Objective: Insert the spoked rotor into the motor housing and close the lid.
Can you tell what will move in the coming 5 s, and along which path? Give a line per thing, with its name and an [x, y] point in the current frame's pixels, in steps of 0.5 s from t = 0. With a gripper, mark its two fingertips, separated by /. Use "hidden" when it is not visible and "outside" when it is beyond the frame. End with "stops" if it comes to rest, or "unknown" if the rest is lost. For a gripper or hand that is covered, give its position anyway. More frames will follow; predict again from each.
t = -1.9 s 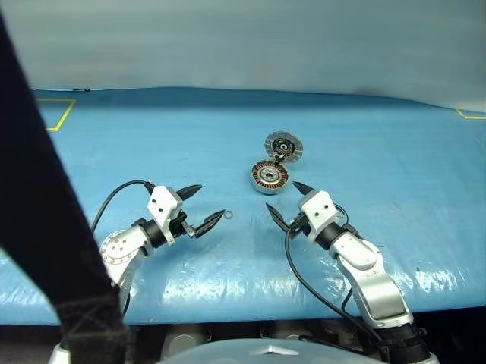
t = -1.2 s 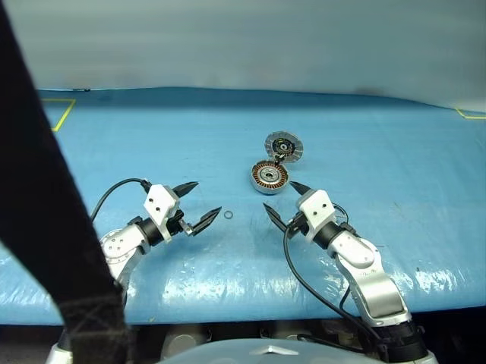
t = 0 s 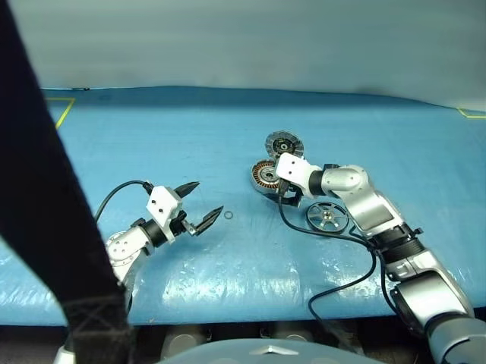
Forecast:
motor housing with copper coils: [270, 177] [270, 177] [270, 177] [266, 197] [268, 219] [266, 221] stops
round metal motor lid: [284, 147] [284, 147] [284, 146] [275, 162] [275, 182] [277, 185] [279, 188] stops
left gripper: [200, 182]/[224, 206] [200, 186]/[225, 209] [204, 186]/[229, 209] [204, 186]/[228, 210] [205, 187]/[228, 211] [208, 185]/[231, 210] [210, 189]/[231, 213] [212, 193]/[232, 217] [224, 192]/[244, 217] [221, 194]/[241, 217] [220, 194]/[240, 215]
right gripper: [275, 171]/[263, 194] [276, 176]/[267, 202] [275, 180]/[271, 194] [270, 197]/[270, 213] [267, 215]/[273, 240] [265, 216]/[272, 250] [276, 216]/[268, 247] [287, 217]/[265, 244] [285, 211]/[260, 236] [287, 213]/[263, 239] [288, 214]/[264, 240]

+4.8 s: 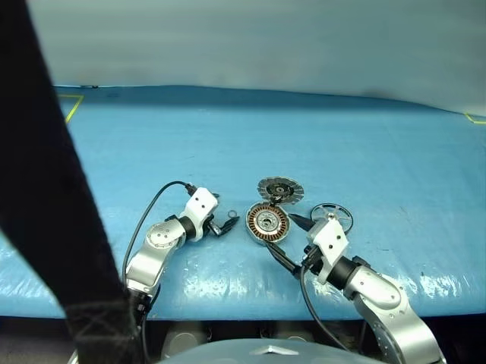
small metal ring: [232, 214] [232, 214] [231, 213] [230, 212] [222, 212] [238, 199] [257, 211] [271, 219] stops
left gripper: [219, 196]/[240, 217] [223, 194]/[242, 215] [228, 199]/[242, 216] [231, 205]/[238, 215] [224, 207]/[229, 214] [241, 193]/[244, 204] [260, 206]/[262, 216] [272, 214]/[275, 224] stops
right gripper: [288, 214]/[264, 240] [288, 214]/[264, 240] [288, 215]/[264, 241] [287, 216]/[264, 242] [286, 217]/[263, 243] [295, 219]/[271, 243] [300, 225]/[274, 247] [303, 230]/[276, 251] stops

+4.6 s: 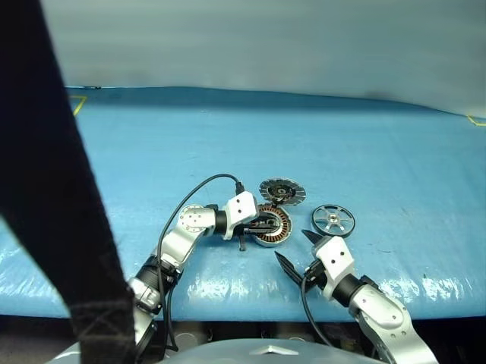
left gripper: [276, 217]/[278, 227] [274, 216]/[276, 227] [273, 215]/[275, 227] [259, 214]/[263, 229] [244, 213]/[251, 231] [236, 213]/[246, 231] [235, 212]/[245, 230] [237, 214]/[247, 232] stops
right gripper: [301, 230]/[274, 252] [301, 230]/[274, 252] [300, 230]/[273, 252] [288, 222]/[271, 238] [277, 215]/[269, 223] [270, 214]/[266, 219] [266, 217]/[263, 221] [266, 218]/[263, 221] [265, 216]/[262, 220] stops

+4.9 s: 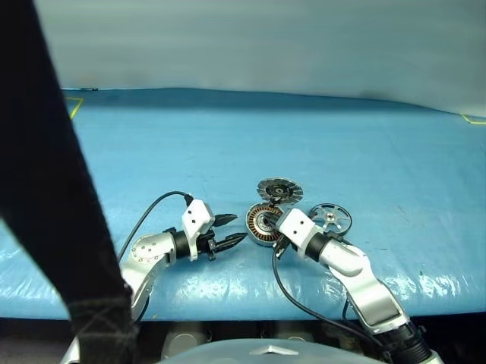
spoked rotor: [332, 221] [332, 221] [332, 221] [332, 221] [335, 221] [339, 222] [338, 225] [337, 226] [326, 228] [316, 231] [305, 230]
left gripper: [238, 217]/[248, 234] [238, 216]/[248, 233] [239, 214]/[249, 231] [245, 212]/[255, 231] [248, 213]/[258, 232] [248, 215]/[257, 234] stops
right gripper: [264, 212]/[262, 216] [265, 215]/[263, 219] [269, 211]/[266, 215] [298, 205]/[294, 211] [324, 201]/[320, 214] [338, 196]/[334, 221] [343, 202]/[341, 228] [339, 212]/[337, 238] [330, 217]/[327, 240] [320, 221]/[316, 242] [308, 222]/[304, 241]

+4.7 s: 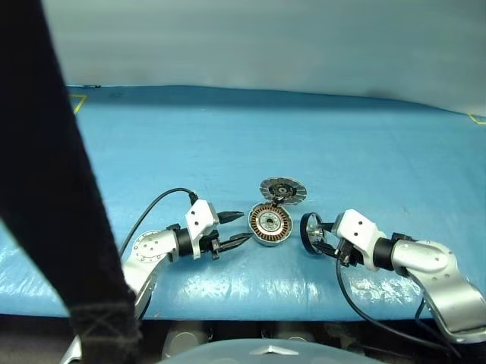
motor housing with copper coils: [270, 224] [267, 224] [264, 223] [263, 222] [260, 222] stops
small metal ring: [270, 221] [266, 220] [263, 219] [261, 218] [259, 218] [259, 218] hidden hidden hidden hidden hidden
spoked rotor: [314, 234] [299, 228] [284, 222] [279, 219] [273, 215] [269, 215] [266, 216] [261, 216] [258, 219] stops
left gripper: [245, 214]/[254, 234] [245, 213]/[254, 234] [246, 212]/[254, 234] [244, 215]/[252, 237] [244, 215]/[252, 237] [243, 215]/[251, 237] [241, 215]/[249, 235] [238, 217]/[247, 237] [237, 215]/[246, 235] [235, 210]/[244, 230] [233, 204]/[241, 224]
right gripper: [316, 225]/[312, 243] [302, 220]/[298, 239] [289, 215]/[284, 235] [284, 211]/[279, 231] [279, 206]/[274, 227] [275, 206]/[269, 226] [271, 208]/[267, 230] [265, 204]/[262, 232] [257, 203]/[256, 234] [255, 207]/[253, 226] [253, 211]/[251, 218]

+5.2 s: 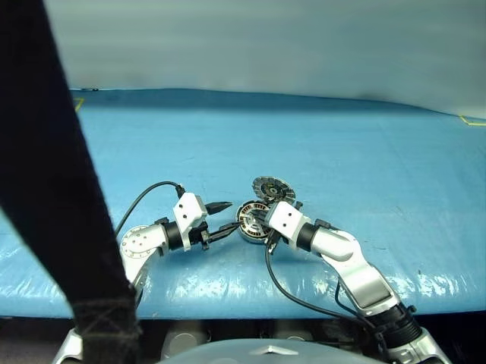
round metal motor lid: [274, 191] [274, 191] [275, 191] [271, 200] [262, 216] [259, 220] [259, 219] stops
left gripper: [233, 203]/[241, 223] [233, 205]/[241, 225] [235, 205]/[244, 224] [237, 205]/[247, 224] [234, 210]/[243, 230] [233, 214]/[242, 233] [234, 215]/[243, 234] [230, 216]/[239, 235] [225, 218]/[234, 235] [227, 212]/[236, 230] [228, 210]/[237, 227]
right gripper: [251, 210]/[249, 215] [290, 216]/[288, 219] [293, 192]/[290, 195] [273, 177]/[271, 180] [261, 199]/[258, 201] [261, 198]/[253, 206] [265, 189]/[250, 206] [264, 196]/[249, 216] [262, 203]/[248, 225] [259, 202]/[245, 223] [259, 201]/[245, 221]

